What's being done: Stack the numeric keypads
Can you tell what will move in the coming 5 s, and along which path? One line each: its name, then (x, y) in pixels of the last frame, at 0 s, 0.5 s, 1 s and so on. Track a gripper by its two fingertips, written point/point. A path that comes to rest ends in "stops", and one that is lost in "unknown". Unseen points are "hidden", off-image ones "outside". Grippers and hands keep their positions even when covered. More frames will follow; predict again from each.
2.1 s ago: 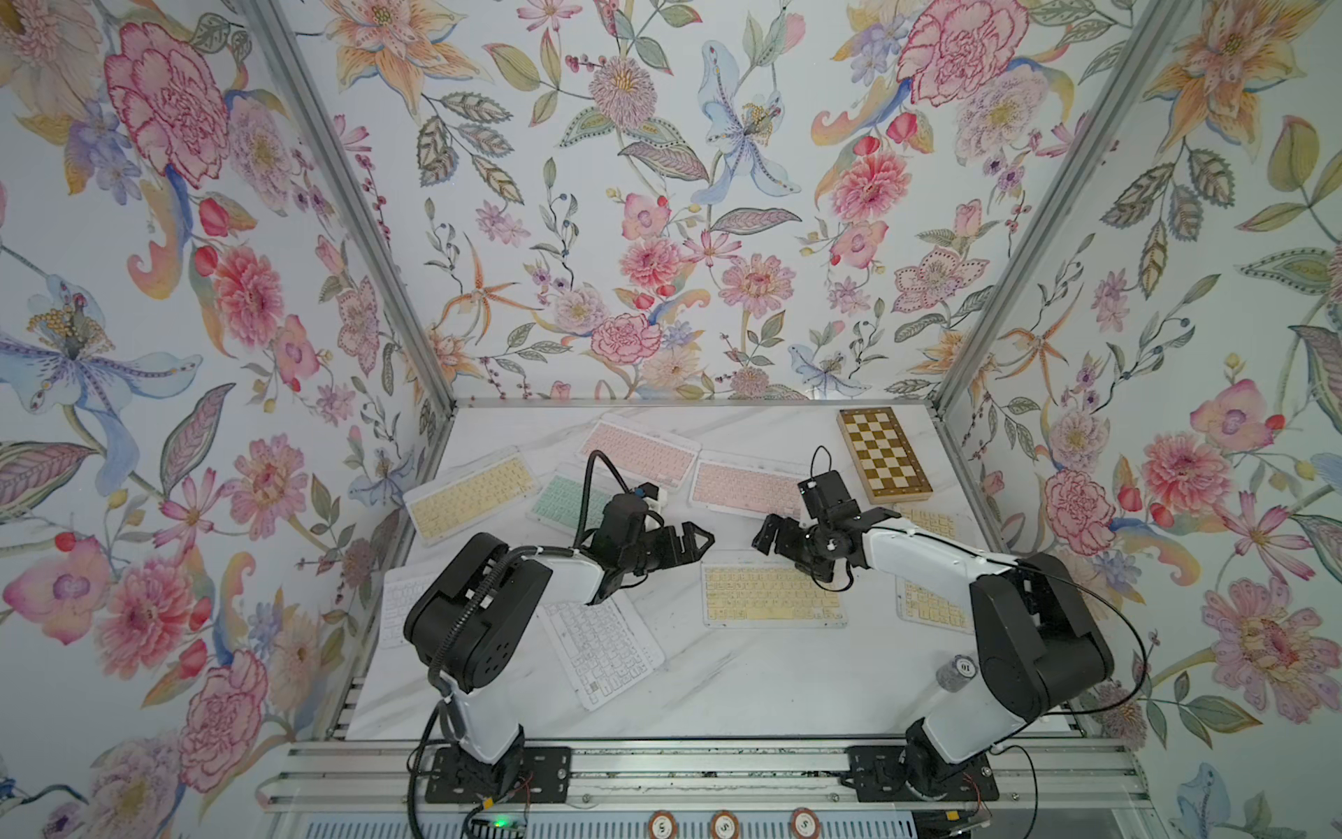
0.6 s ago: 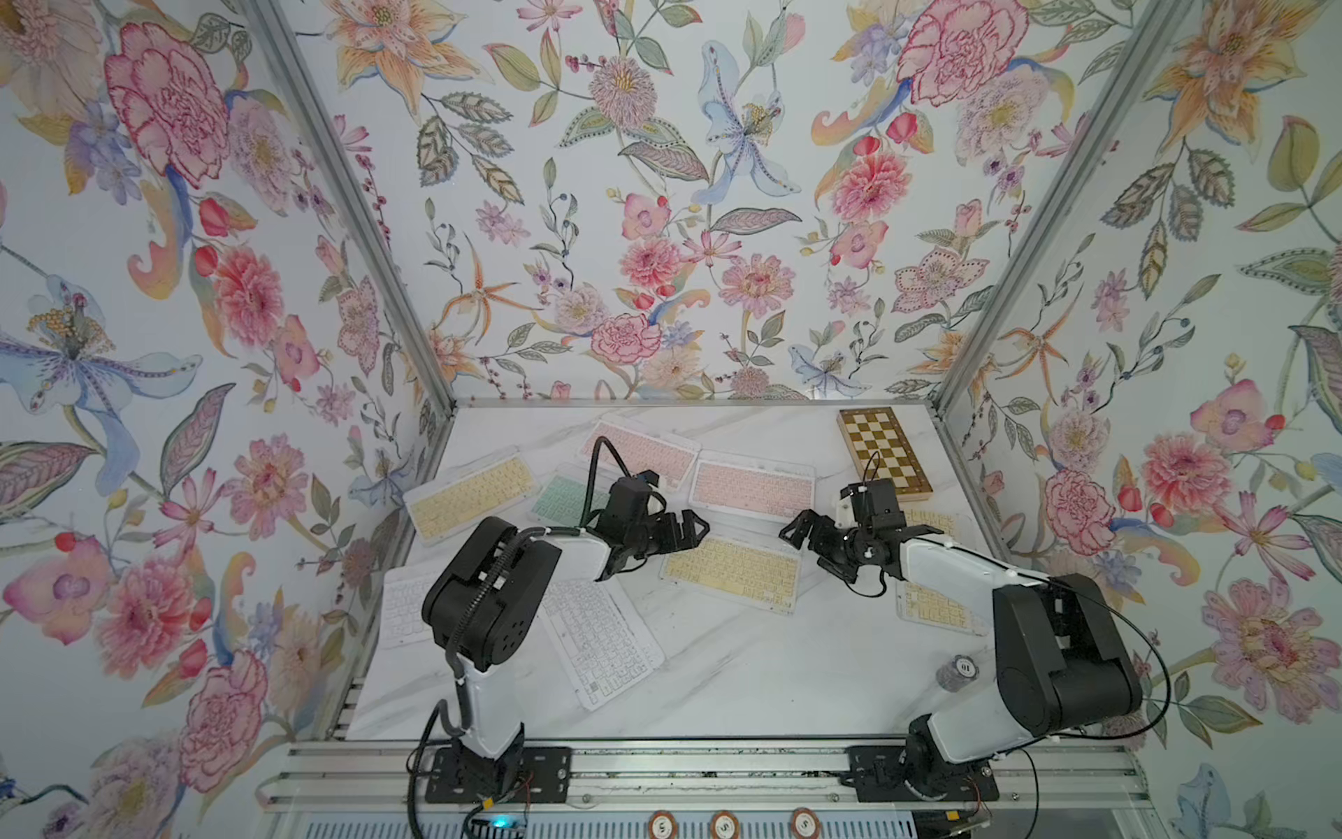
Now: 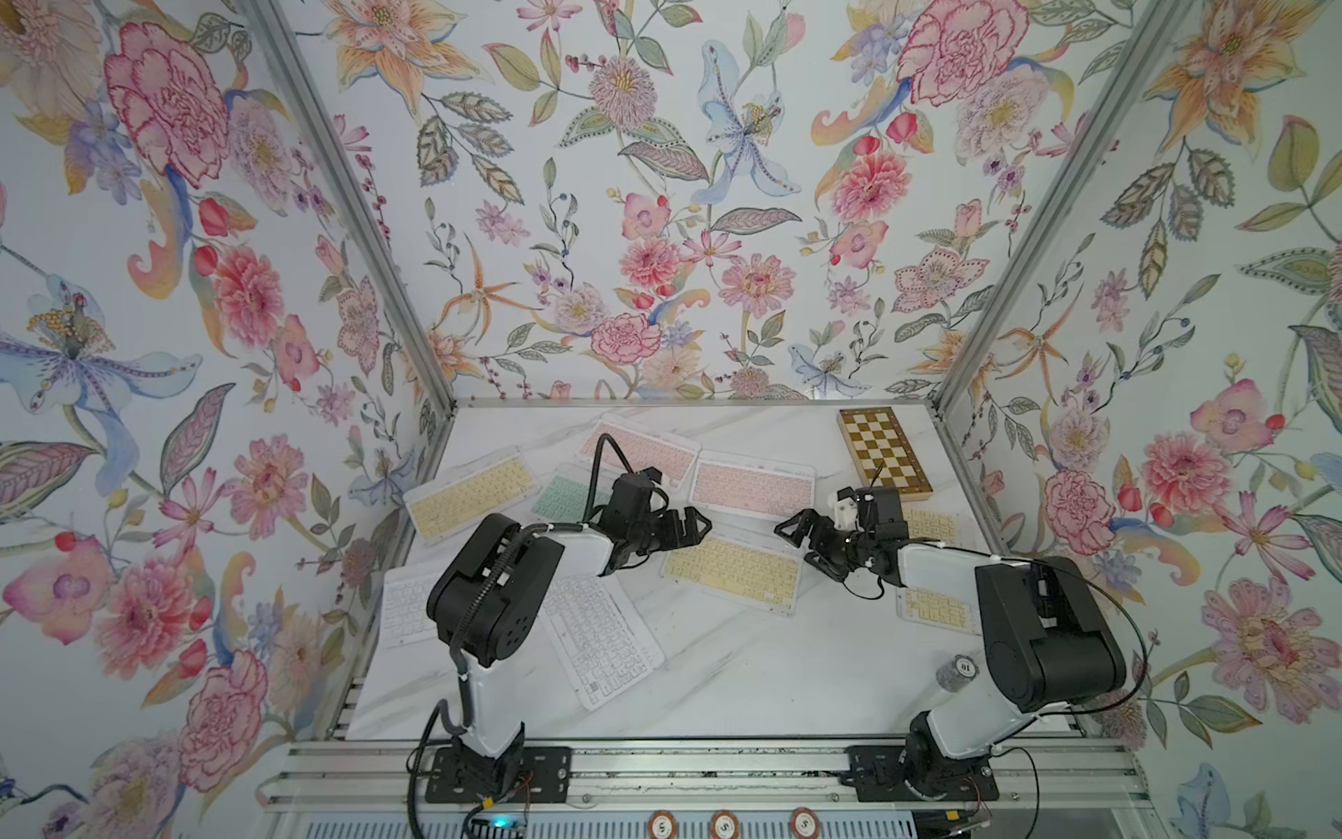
robot's right gripper: (777, 530)/(806, 557) (780, 525)/(806, 552) (780, 522)/(803, 551) (782, 509)/(804, 536) (784, 488)/(800, 516) (786, 462)/(790, 493) (785, 457)/(783, 487) (777, 478)/(777, 512) (797, 522)/(822, 556) (791, 525)/(815, 556) (790, 527)/(809, 558)

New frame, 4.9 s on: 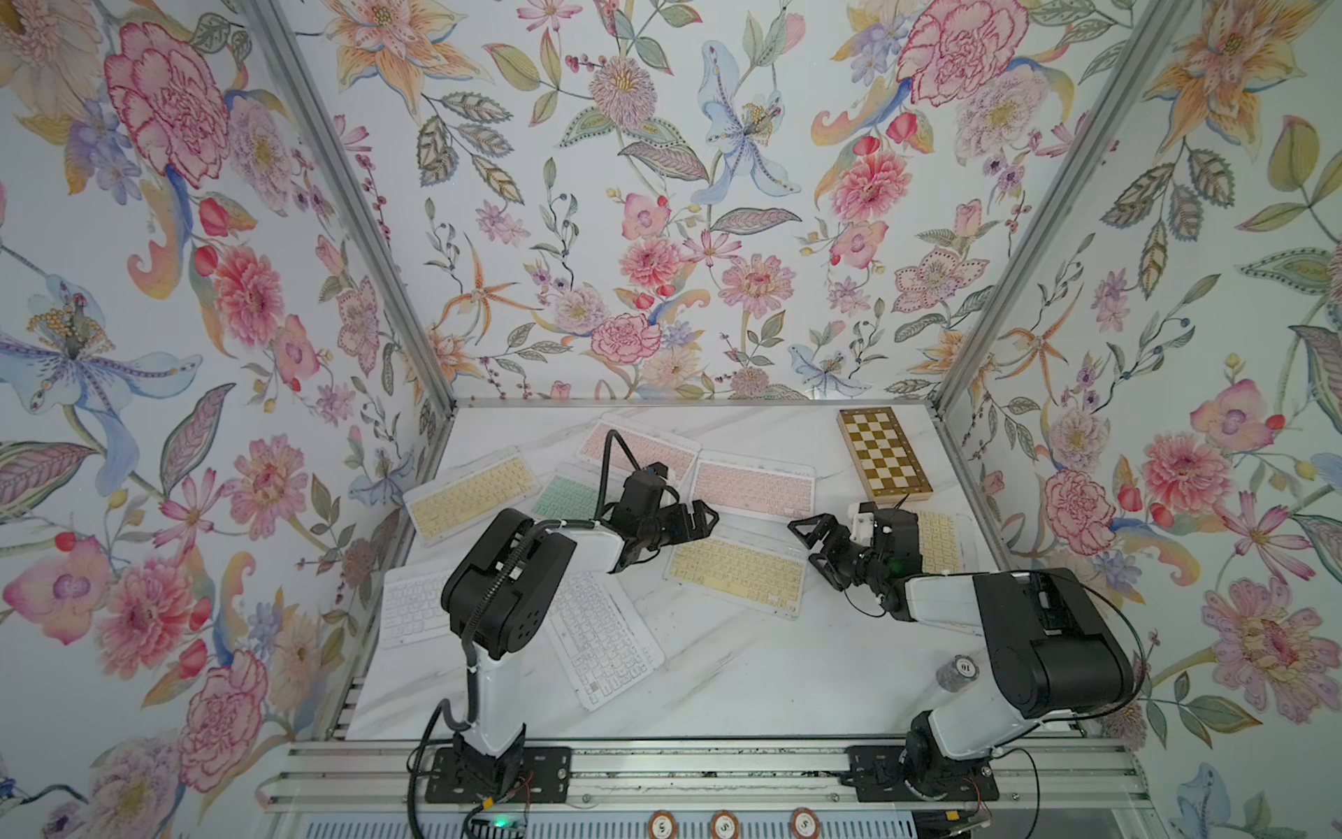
yellow keyboard: (736, 571) (736, 571) (736, 571) (736, 571) (731, 563) (728, 555) (733, 542) (732, 541) (734, 550) (736, 560) (738, 571)
robot's right gripper: (790, 526)/(809, 557) (791, 527)/(809, 558) (794, 524)/(811, 555) (793, 523)/(809, 555) (786, 521)/(802, 550) (787, 502)/(802, 527) (784, 465)/(795, 491) (785, 450)/(790, 477) (771, 464)/(775, 492) (802, 519)/(824, 553) (790, 523)/(811, 553)

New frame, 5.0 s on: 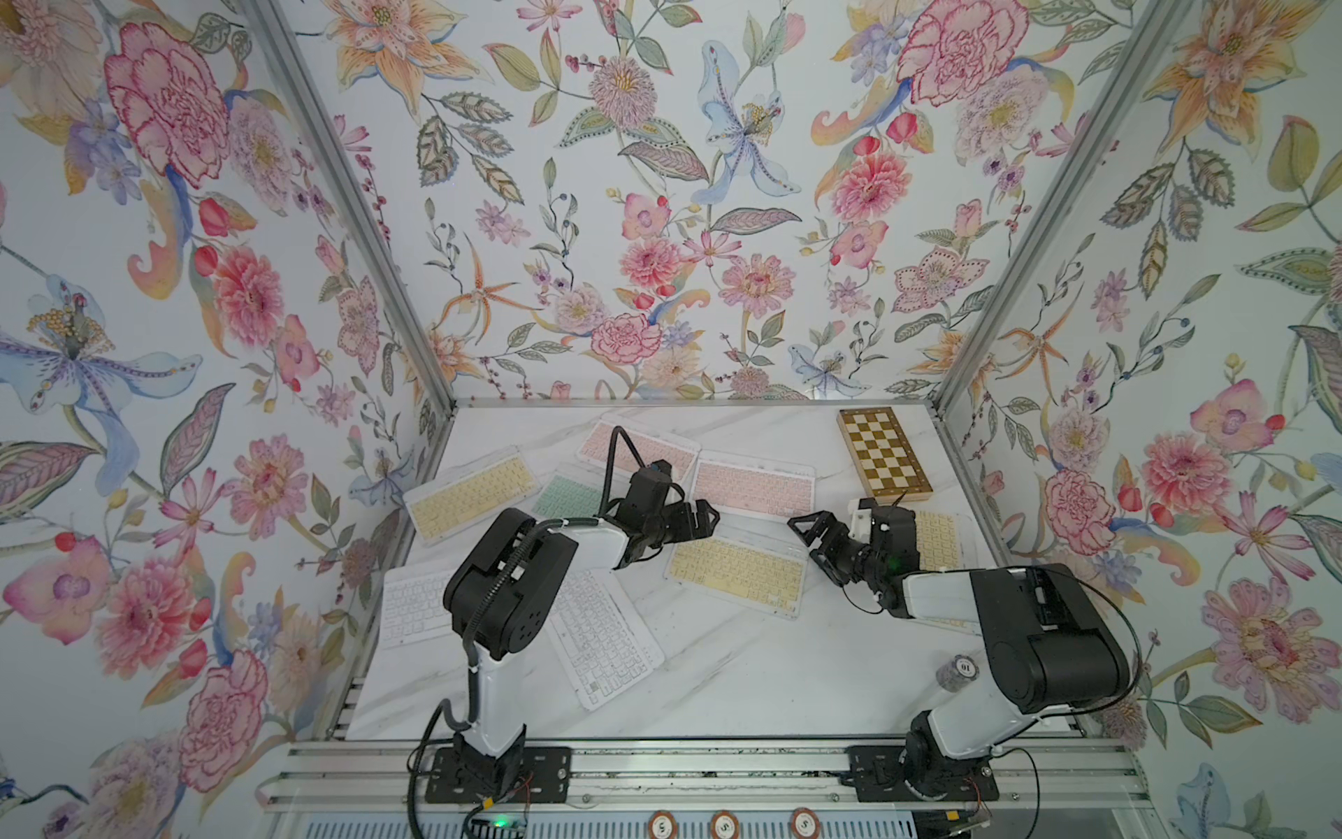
yellow keyboard: (738, 571) (735, 571) (732, 569) (728, 565) (726, 555) (729, 537) (726, 526) (713, 527) (706, 534) (709, 544) (710, 546)
robot's left gripper: (677, 524)/(717, 516) (678, 524)/(717, 517) (678, 523)/(717, 515) (674, 520)/(712, 511) (672, 519)/(705, 503) (672, 522)/(699, 499) (669, 525)/(694, 499) (688, 517)/(711, 494) stops
robot's right gripper: (790, 523)/(811, 553) (789, 524)/(807, 555) (787, 525)/(804, 555) (783, 522)/(798, 549) (783, 508)/(798, 532) (777, 460)/(788, 481) (773, 439)/(772, 463) (741, 460)/(744, 489) (733, 462)/(747, 489) (743, 494)/(755, 508) (753, 503)/(760, 510)

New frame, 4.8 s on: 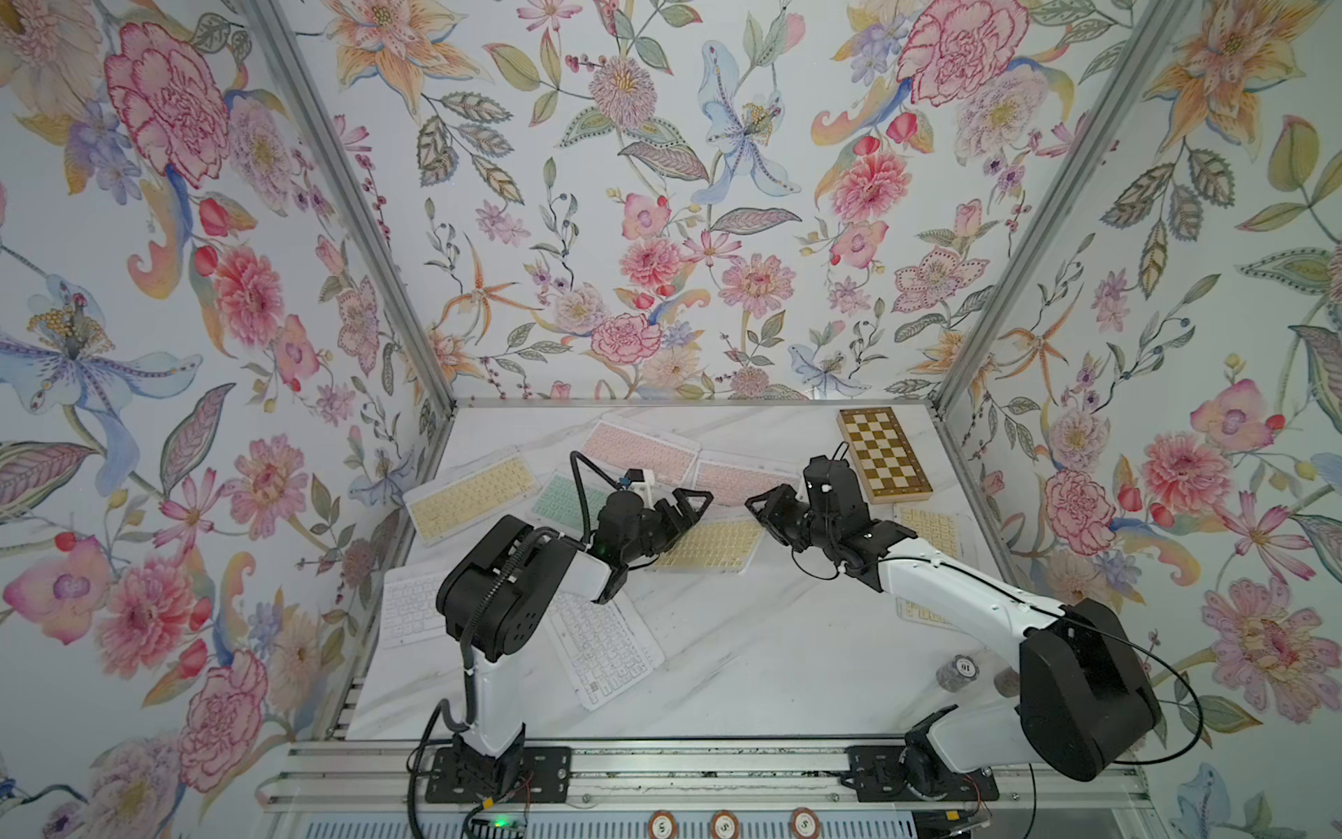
yellow keyboard: (709, 545) (717, 539) (747, 499) (756, 477) (753, 475) (750, 477) stops
robot's left gripper: (689, 519)/(711, 496) (689, 518)/(712, 496) (690, 459)/(721, 443) (692, 460)/(726, 448) (693, 463)/(727, 451) (690, 471)/(724, 458) (690, 473)/(723, 460) (681, 473)/(716, 462) (687, 466)/(723, 455) (688, 475)/(725, 465) (690, 476)/(726, 466)
robot's right gripper: (747, 502)/(757, 511) (763, 505)/(765, 507) (812, 458)/(814, 460) (807, 432)/(808, 434) (803, 440)/(804, 442) (803, 446)/(803, 448) (801, 454)/(803, 458) (801, 452)/(802, 454) (803, 455)/(806, 459) stops

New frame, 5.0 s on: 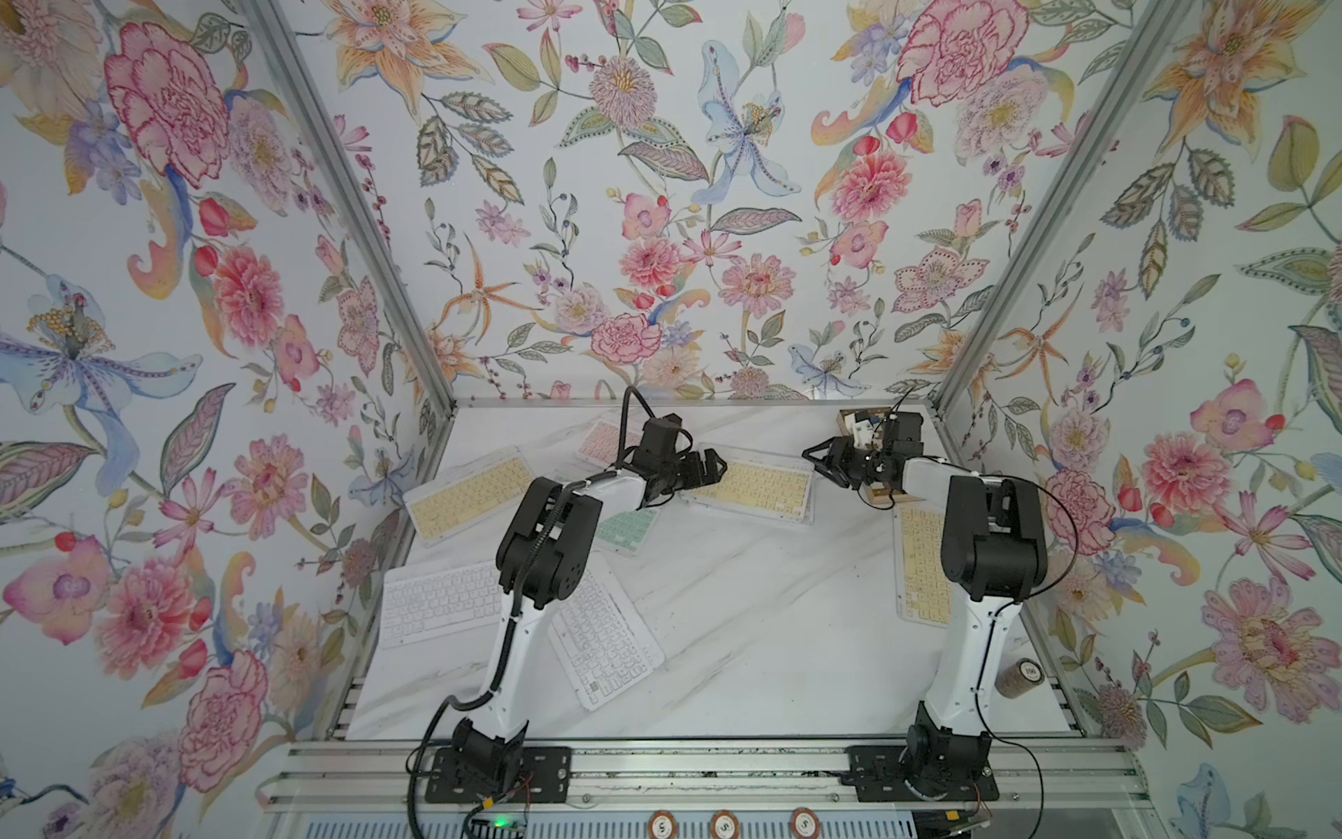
robot's left gripper: (689, 476)/(726, 466) (692, 478)/(729, 468) (692, 481)/(730, 472) (693, 481)/(731, 473) (695, 483)/(733, 475) (695, 483)/(734, 476) (692, 480)/(732, 475) (683, 483)/(725, 479) (618, 527)/(665, 524) (550, 585)/(601, 572) (540, 607)/(589, 587)
robot's right gripper: (803, 453)/(812, 464) (802, 457)/(812, 469) (802, 450)/(812, 463) (802, 450)/(812, 463) (803, 448)/(815, 463) (802, 449)/(827, 473) (781, 476)/(815, 495) (785, 485)/(821, 505) (755, 513)/(796, 522) (711, 550)/(753, 548) (714, 547)/(754, 548)

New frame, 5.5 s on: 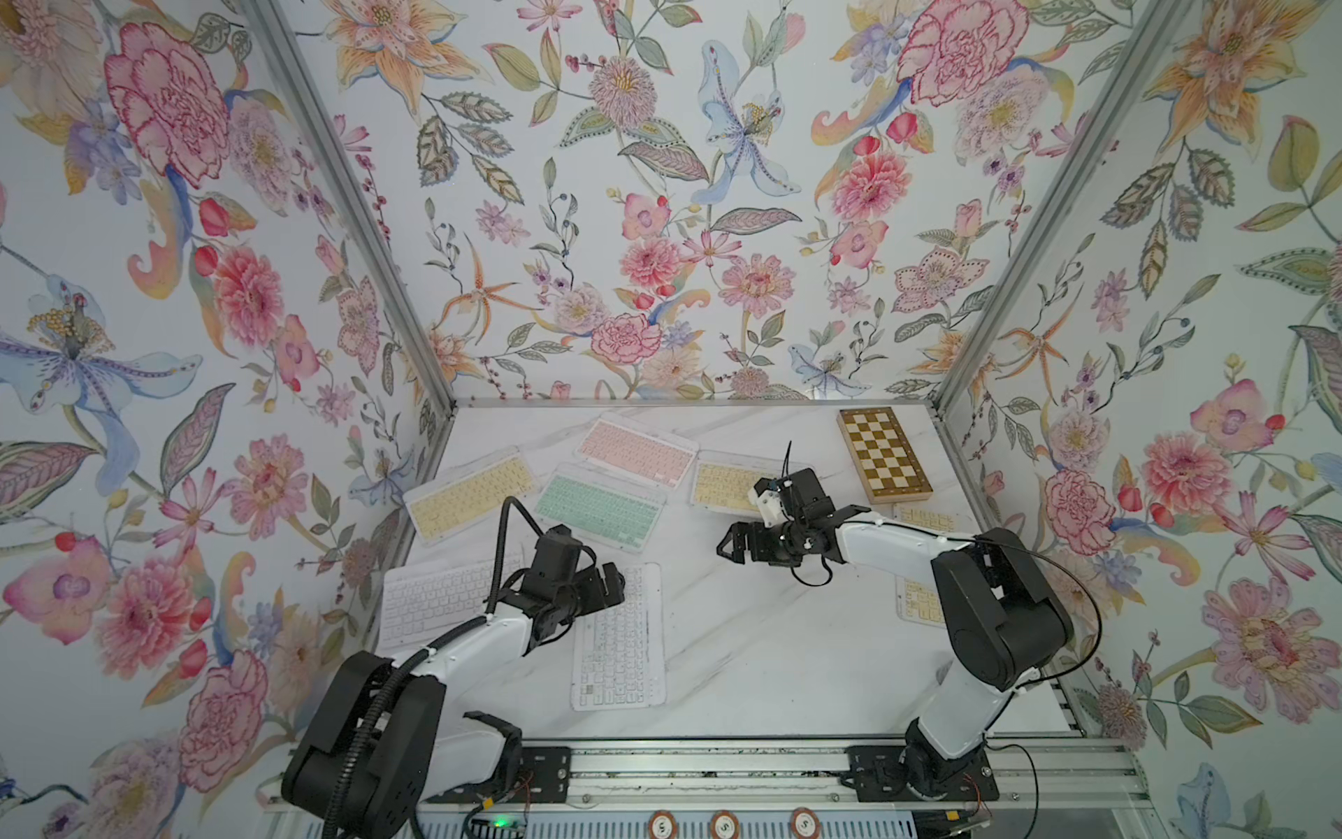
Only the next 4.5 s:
white keyboard: (619, 633) (622, 633) (626, 633) (631, 631) (657, 626) (673, 623) (701, 625) (745, 629) stops
robot's left gripper: (577, 599)/(623, 583) (577, 610)/(625, 597) (584, 611)/(630, 596) (592, 613)/(636, 597) (625, 616)/(668, 604) (626, 620)/(671, 612) (651, 636)/(697, 639) (706, 643)/(750, 648) (668, 602)/(712, 595) (647, 605)/(690, 597)
robot's right gripper: (718, 551)/(758, 555) (669, 585)/(711, 576) (647, 604)/(686, 587) (660, 598)/(693, 583) (688, 562)/(717, 551) (704, 586)/(746, 575) (727, 574)/(771, 573) (755, 558)/(798, 565) (749, 590)/(784, 588) (743, 574)/(759, 571)

